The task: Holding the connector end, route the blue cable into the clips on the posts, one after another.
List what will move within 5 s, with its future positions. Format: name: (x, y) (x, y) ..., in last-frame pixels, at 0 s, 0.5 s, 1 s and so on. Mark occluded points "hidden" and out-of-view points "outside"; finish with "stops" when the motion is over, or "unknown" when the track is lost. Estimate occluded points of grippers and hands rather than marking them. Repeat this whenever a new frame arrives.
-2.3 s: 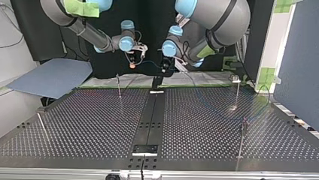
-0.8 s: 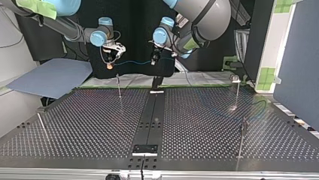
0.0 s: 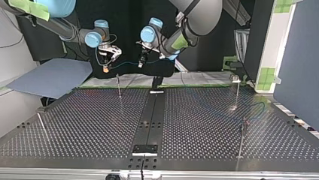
blue cable with connector: (187, 89) (186, 88) (184, 91) (182, 93) (180, 93) (179, 93) (178, 93) (178, 93) (178, 94) stops
robot's left gripper: (139, 65) (138, 64) (136, 66) (132, 68) (127, 68) (125, 71) (125, 71) (123, 73) (125, 76) (125, 78) (127, 79)
robot's right gripper: (108, 68) (109, 69) (106, 69) (101, 72) (96, 74) (97, 76) (94, 77) stops

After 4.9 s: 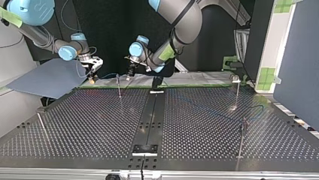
robot's left gripper: (127, 78) (126, 81) (128, 82) (130, 84) (127, 82) (128, 81) (122, 83) (120, 80) (121, 76) (118, 71) (118, 71)
robot's right gripper: (94, 79) (94, 80) (90, 82) stops

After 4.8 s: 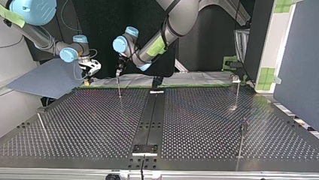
robot's left gripper: (118, 71) (118, 70) (121, 70) (122, 70) (122, 70) (118, 69) (113, 68) (111, 71) (114, 69) (119, 68) (125, 64)

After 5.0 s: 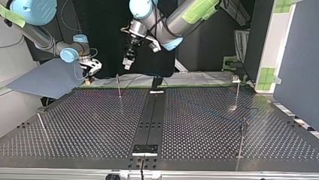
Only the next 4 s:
robot's left gripper: (125, 64) (135, 62) (140, 60) (152, 51) (164, 43) (171, 40) stops
robot's right gripper: (90, 80) (91, 80) (91, 80) (83, 86) (79, 90) stops

